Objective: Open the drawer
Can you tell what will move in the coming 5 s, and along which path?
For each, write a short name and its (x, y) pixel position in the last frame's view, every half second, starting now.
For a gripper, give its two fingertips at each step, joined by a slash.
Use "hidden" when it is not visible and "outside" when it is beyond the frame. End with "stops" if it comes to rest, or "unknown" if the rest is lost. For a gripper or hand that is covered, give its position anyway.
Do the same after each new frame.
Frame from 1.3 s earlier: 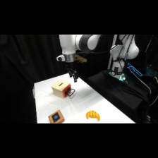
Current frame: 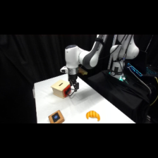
wooden drawer with red front and black handle: (64, 90) (64, 90) (64, 90) (64, 90) (64, 90) (67, 92) (70, 94) (73, 96) (74, 97) stops
black robot gripper: (71, 86)/(76, 92) (71, 89)/(76, 95) (71, 92)/(76, 98) (71, 95)/(76, 100) (71, 96)/(77, 102) (74, 98)/(80, 105) (78, 101)/(85, 108) (82, 103)/(89, 110) (82, 102)/(89, 108) (81, 96)/(88, 102) (80, 90)/(88, 96)

